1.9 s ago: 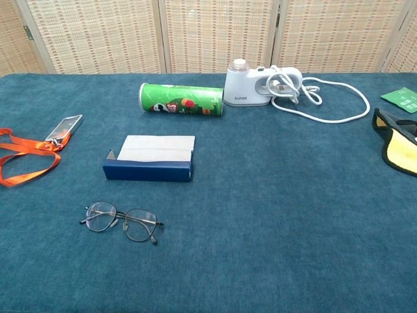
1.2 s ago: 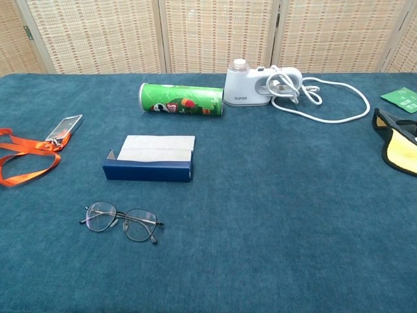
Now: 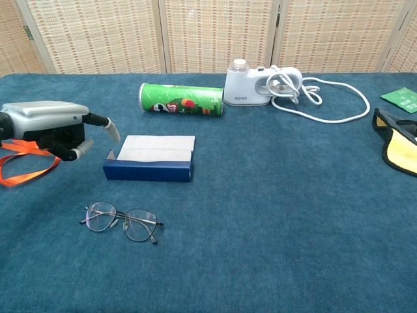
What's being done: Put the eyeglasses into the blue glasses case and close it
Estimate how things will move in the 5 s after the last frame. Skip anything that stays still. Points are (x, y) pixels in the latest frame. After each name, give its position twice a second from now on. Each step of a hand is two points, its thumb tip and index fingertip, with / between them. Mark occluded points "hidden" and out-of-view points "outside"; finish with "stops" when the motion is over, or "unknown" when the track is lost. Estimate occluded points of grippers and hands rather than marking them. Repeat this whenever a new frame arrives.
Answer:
blue glasses case: (151, 158) (156, 167) (158, 171) (160, 173) (141, 163) (109, 155) (109, 155) (119, 158) (134, 162) (133, 163) (126, 167)
robot hand: (93, 141)/(119, 142) (110, 175)/(132, 175) (149, 176)/(177, 177) (179, 184)/(209, 186) (162, 160)/(186, 160) (115, 119)/(134, 117) (103, 149)/(125, 147) (115, 167)/(139, 164) (143, 149)/(165, 149) (132, 123)/(153, 118) (121, 137)/(138, 134)

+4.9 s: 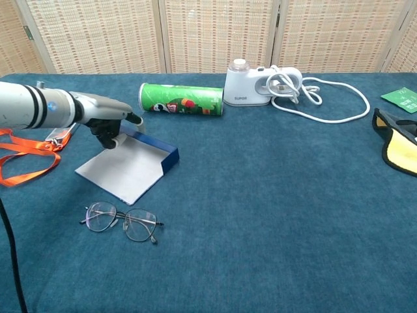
blue glasses case: (128, 165) (115, 173) (115, 169) (112, 162) (108, 156) stops
robot hand: (126, 136)/(143, 134) (102, 140)/(119, 135) (111, 141)/(125, 133) (113, 139)/(127, 122) (110, 136)/(129, 105) (110, 140)/(133, 111) (99, 178)/(124, 153) (114, 217)/(140, 191) (121, 226)/(136, 208) (125, 222)/(133, 212) (129, 215)/(131, 211)

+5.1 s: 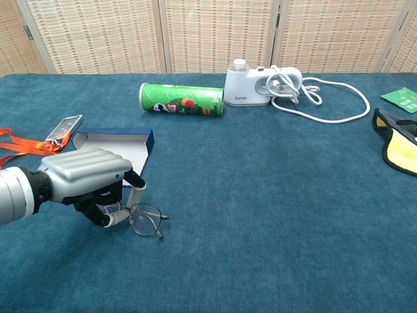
thin-framed eyeglasses: (128, 215) (115, 175) (108, 152) (109, 152) (109, 152) (111, 150) (114, 145) stops
robot hand: (129, 212)/(130, 209) (116, 172)/(116, 169) (108, 148)/(108, 145) (107, 146)/(111, 141) (101, 146)/(118, 126) (102, 150)/(126, 113) (109, 149)/(129, 111) (110, 148)/(130, 107) (102, 164)/(128, 119) (101, 177)/(130, 131) (83, 179)/(113, 132)

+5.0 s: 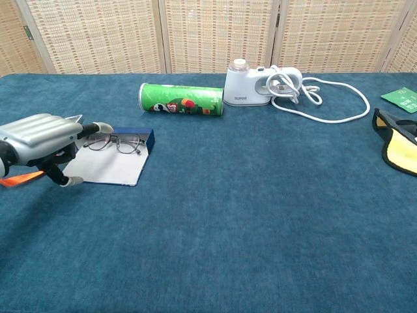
blue glasses case: (108, 156) (108, 156) (108, 156) (108, 155) (108, 155) (109, 155) (111, 153) (121, 145) (128, 138) (127, 136) (119, 135)
thin-framed eyeglasses: (114, 143) (114, 143) (114, 143) (115, 142) (115, 142) (115, 142) (118, 140) (125, 135) (128, 134) (128, 134) (120, 136)
robot hand: (83, 179)/(113, 132) (76, 181)/(105, 130) (75, 181)/(102, 135) (76, 182)/(104, 136) (76, 182)/(104, 138) (77, 182)/(105, 137) (80, 179)/(107, 129) (89, 165)/(109, 114) (100, 150)/(113, 111) (113, 146)/(112, 136) (103, 143)/(97, 139)

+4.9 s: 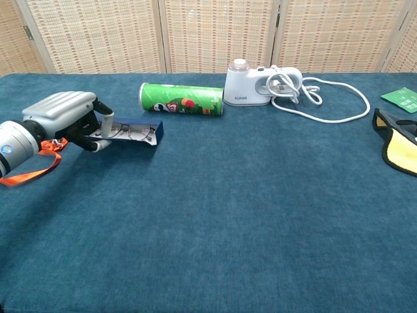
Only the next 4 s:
blue glasses case: (124, 132) (99, 147) (91, 149) (85, 140) (87, 138) (87, 138) (89, 140) (95, 142) (100, 143)
thin-framed eyeglasses: (125, 133) (101, 147) (94, 148) (87, 143) (87, 139) (87, 139) (90, 142) (96, 143) (100, 144)
robot hand: (110, 141)/(104, 137) (75, 149)/(68, 145) (76, 147)/(70, 142) (80, 131)/(78, 126) (76, 130)/(94, 106) (81, 138)/(100, 110) (93, 149)/(104, 127) (68, 127)/(77, 88) (48, 108)/(56, 57)

